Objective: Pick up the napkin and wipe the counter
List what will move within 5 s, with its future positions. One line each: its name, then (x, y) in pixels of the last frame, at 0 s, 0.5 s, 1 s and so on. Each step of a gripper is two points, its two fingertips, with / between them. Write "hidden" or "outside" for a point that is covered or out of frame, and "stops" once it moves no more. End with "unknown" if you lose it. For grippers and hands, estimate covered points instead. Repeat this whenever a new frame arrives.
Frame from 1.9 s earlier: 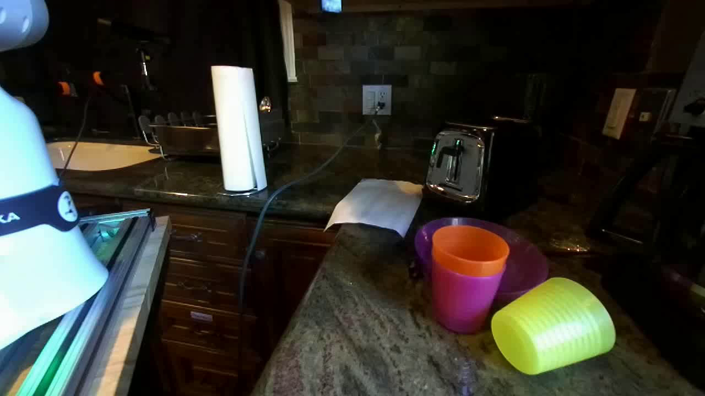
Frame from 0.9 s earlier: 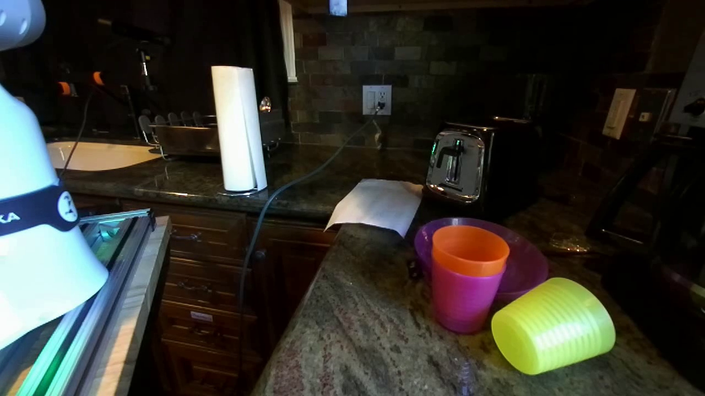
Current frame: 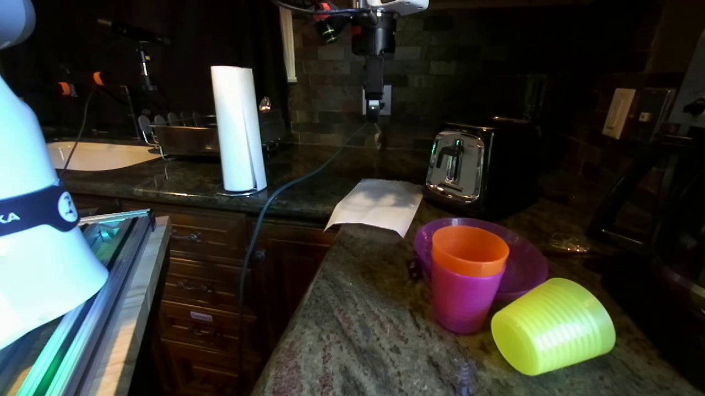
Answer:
white paper napkin: (378, 206) (378, 206) (378, 206) (378, 206) (378, 206) (375, 202) (374, 195) (369, 183) (364, 171) (395, 149) (424, 140)
gripper: (376, 123)/(374, 120) (381, 121)/(378, 118) (377, 163)/(375, 153) (378, 183)/(375, 171) (390, 191)/(385, 180) (389, 208)/(385, 199) (386, 194)/(386, 193) (387, 169)/(387, 169) (363, 163)/(363, 163) (397, 138)/(397, 138) (432, 117)/(432, 117)

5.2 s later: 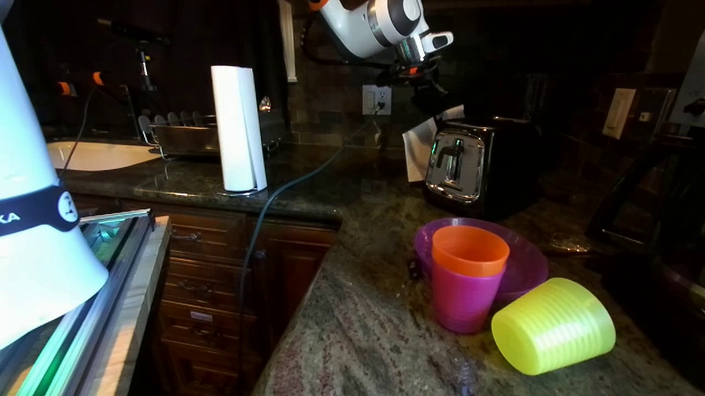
white paper napkin: (434, 143) (442, 164) (443, 170) (441, 173) (432, 172) (423, 172) (408, 173) (390, 176) (373, 178) (364, 179) (369, 170)
gripper: (442, 127)/(442, 127) (444, 157)/(444, 157) (442, 167)/(442, 167) (441, 171)/(440, 171) (440, 169)/(440, 169) (422, 170)/(421, 170) (403, 170)/(403, 170) (392, 176)/(391, 176) (373, 180)/(372, 180) (364, 182)/(364, 182) (373, 167)/(372, 167)

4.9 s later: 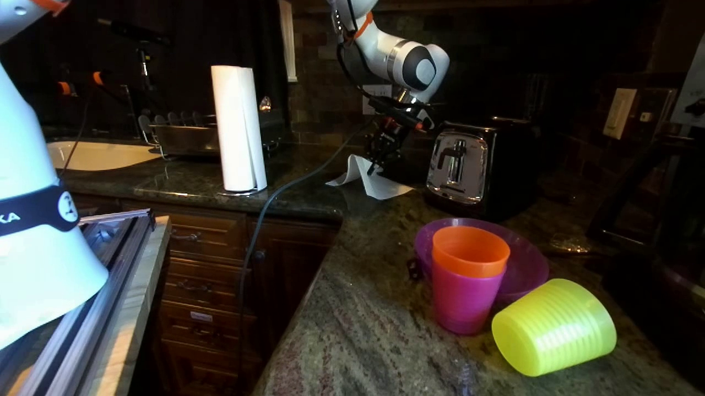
white paper napkin: (368, 177) (372, 150) (402, 130) (435, 121) (447, 116) (454, 139) (458, 151) (459, 156) (460, 160) (452, 162) (442, 164)
gripper: (370, 175)/(370, 174) (377, 138)/(376, 138) (410, 113)/(409, 113) (452, 106)/(452, 106) (454, 105)/(453, 105) (452, 114)/(452, 114) (446, 122)/(445, 122) (442, 133)/(442, 133) (447, 145)/(447, 145) (435, 156)/(435, 156) (423, 163)/(423, 163)

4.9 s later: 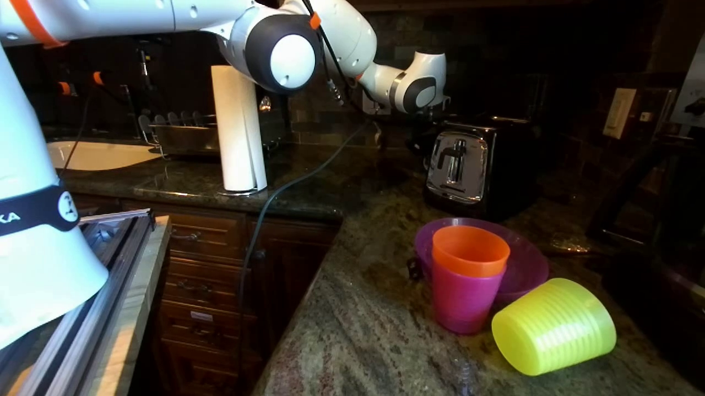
white paper napkin: (445, 164) (421, 165) (406, 167) (403, 168) (386, 173) (371, 177) (362, 181) (355, 172) (361, 156) (382, 146) (403, 145)
gripper: (425, 163)/(425, 163) (404, 163)/(403, 163) (386, 166)/(385, 166) (385, 166)/(385, 166) (369, 173)/(369, 172) (351, 178)/(351, 178) (342, 183)/(342, 183) (340, 173)/(339, 173) (351, 144)/(350, 143) (381, 131)/(380, 131) (404, 133)/(404, 133)

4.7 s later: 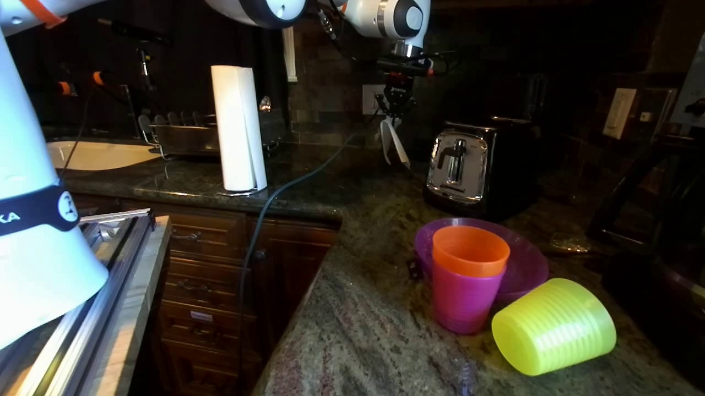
white paper napkin: (392, 141) (412, 148) (431, 155) (441, 158) (450, 159) (454, 161) (451, 161) (445, 161) (435, 161) (430, 161) (427, 161)
gripper: (393, 129)/(393, 129) (415, 139)/(414, 139) (438, 148)/(438, 148) (443, 151)/(443, 151) (444, 148)/(444, 148) (441, 155)/(440, 155) (442, 155)/(442, 155) (441, 156)/(441, 156) (432, 158)/(431, 158) (427, 161)/(426, 161) (425, 163)/(424, 163)

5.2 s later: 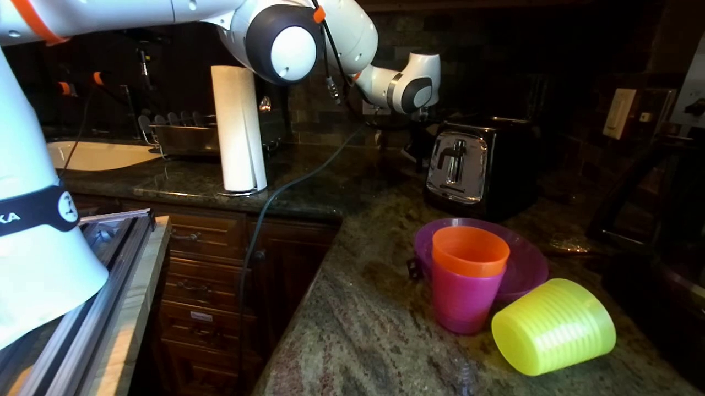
white paper napkin: (425, 162) (423, 162) (421, 163) (422, 165) (415, 167) (405, 168) (394, 170) (386, 174) (382, 177) (379, 178) (372, 180)
gripper: (422, 164)/(422, 164) (418, 165)/(418, 165) (411, 163)/(411, 163) (412, 165)/(412, 165) (401, 165)/(400, 165) (393, 167)/(392, 167) (380, 173)/(380, 173) (371, 179)/(371, 178) (364, 182)/(364, 182) (364, 182)/(363, 181) (357, 184)/(357, 184)

